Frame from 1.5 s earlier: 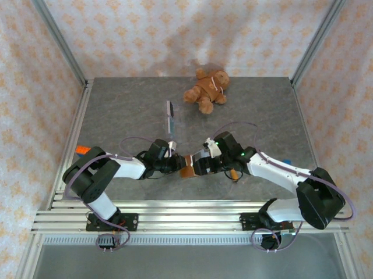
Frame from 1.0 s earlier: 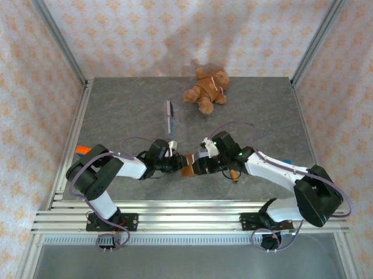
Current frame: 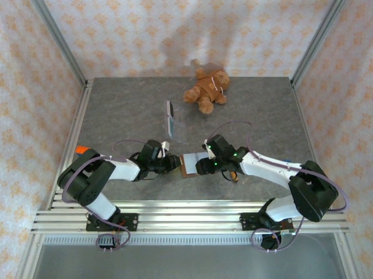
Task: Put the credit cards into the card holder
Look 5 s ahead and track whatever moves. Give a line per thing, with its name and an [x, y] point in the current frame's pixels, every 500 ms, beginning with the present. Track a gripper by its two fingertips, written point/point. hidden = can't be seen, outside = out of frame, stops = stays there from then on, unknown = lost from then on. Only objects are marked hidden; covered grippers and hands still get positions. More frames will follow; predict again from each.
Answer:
brown leather card holder: [197, 164] [196, 164] [195, 164] [193, 167] [189, 171] [188, 173] [188, 173] [188, 173] [188, 173] [186, 173] [180, 175]
robot's left gripper: [179, 164]/[182, 163] [178, 165]/[181, 164] [177, 166]/[180, 164] [178, 162]/[181, 161] [180, 162]/[182, 161] [184, 161]/[186, 160] [194, 161]/[196, 160] [193, 162]/[195, 161] [173, 160]/[175, 159] [164, 166]/[166, 164] [166, 168]/[167, 166]
robot's right gripper: [199, 169]/[209, 166] [187, 167]/[201, 161] [190, 168]/[200, 164] [190, 167]/[195, 165] [185, 174]/[189, 172] [191, 171]/[199, 168] [197, 167]/[208, 164] [192, 169]/[203, 165] [179, 167]/[195, 165] [178, 172]/[191, 169] [177, 171]/[184, 169]

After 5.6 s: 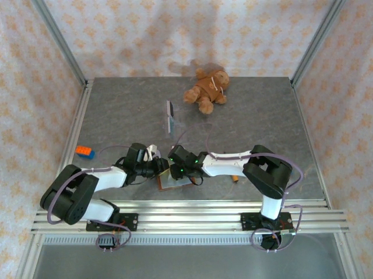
robot's left gripper: [169, 167]/[171, 166] [167, 168]/[169, 166] [163, 173]/[167, 171] [168, 172]/[171, 170] [171, 171]/[172, 170] [174, 169]/[174, 168] [177, 164]/[177, 163] [178, 164]/[178, 163] [176, 163]/[177, 162] [176, 163]/[177, 163] [173, 159]/[174, 159]
robot's right gripper: [174, 172]/[178, 171] [173, 173]/[176, 172] [172, 173]/[175, 172] [174, 173]/[178, 172] [174, 174]/[180, 172] [180, 169]/[188, 167] [179, 176]/[185, 175] [179, 174]/[181, 173] [182, 173]/[183, 173] [179, 170]/[185, 169] [179, 169]/[187, 168]

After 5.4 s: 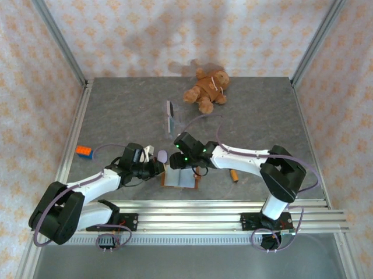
robot's left gripper: [166, 169]/[166, 169] [164, 175]/[164, 175] [163, 175]/[163, 175] [162, 175]/[162, 175] [165, 170]/[166, 169] [166, 172]/[169, 170] [165, 175]/[169, 173] [169, 176]/[172, 173] [175, 174]/[178, 172] [183, 168]/[184, 166] [196, 170]/[198, 168]
robot's right gripper: [173, 163]/[182, 162] [173, 167]/[182, 165] [176, 168]/[182, 166] [179, 168]/[179, 168] [179, 169]/[179, 169] [178, 168]/[178, 168] [178, 168]/[178, 168] [178, 168]/[178, 168] [179, 168]/[182, 168] [184, 160]/[192, 158] [206, 151]/[216, 151]

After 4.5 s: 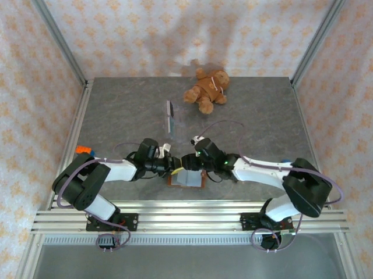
brown leather card holder: [186, 176] [186, 176] [186, 176] [186, 176] [186, 176] [184, 176] [181, 177] stops
robot's left gripper: [183, 168]/[184, 167] [196, 170]/[198, 168] [178, 158]/[181, 156] [163, 169]/[166, 167] [164, 172]/[165, 170] [166, 172]/[168, 170] [170, 172]/[172, 170] [168, 171]/[171, 169] [171, 172]/[171, 172] stops
robot's right gripper: [184, 160]/[192, 159] [206, 151]/[216, 151] [193, 161]/[206, 161] [175, 169]/[189, 167] [175, 173]/[186, 171] [179, 172]/[183, 172] [177, 174]/[179, 173] [176, 174]/[177, 174] [176, 173]/[181, 172] [173, 181]/[181, 178] [172, 182]/[181, 178]

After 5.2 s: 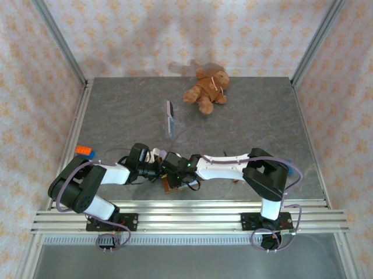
robot's left gripper: [172, 171]/[172, 171] [170, 171]/[171, 171] [168, 175]/[168, 175] [169, 174]/[169, 174] [169, 174]/[170, 174] [169, 174]/[170, 174] [170, 174]/[170, 174] [164, 159]/[165, 159] [145, 156]/[154, 152] [134, 154]/[148, 150] [134, 159]/[148, 155]
robot's right gripper: [173, 182]/[180, 178] [177, 180]/[180, 178] [177, 179]/[181, 178] [174, 177]/[186, 171] [172, 184]/[185, 176] [172, 181]/[185, 173] [187, 170]/[201, 164] [191, 158]/[205, 153] [174, 140]/[189, 137] [159, 124]/[173, 123] [160, 127]/[171, 127]

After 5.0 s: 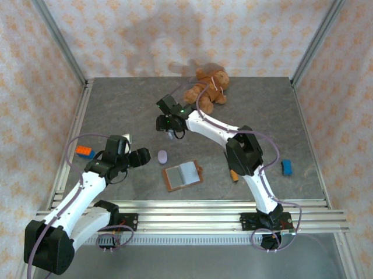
teal credit card: [171, 126] [169, 128] [168, 129] [167, 130] [168, 129] [171, 136] [177, 154] [184, 172] [186, 173] stops
robot's left gripper: [134, 159]/[148, 155] [135, 160]/[148, 155] [137, 159]/[150, 155] [138, 160]/[150, 156] [139, 160]/[151, 156] [144, 159]/[155, 155] [164, 166]/[171, 162] [165, 179]/[170, 176] [166, 180]/[168, 179] stops
robot's right gripper: [160, 127]/[171, 127] [159, 129]/[169, 130] [160, 129]/[167, 129] [163, 129]/[167, 129] [167, 129]/[169, 130] [173, 129]/[174, 129] [190, 145]/[190, 145] [189, 172]/[189, 172] [192, 173]/[192, 173] [196, 174]/[196, 174] [195, 174]/[195, 174]

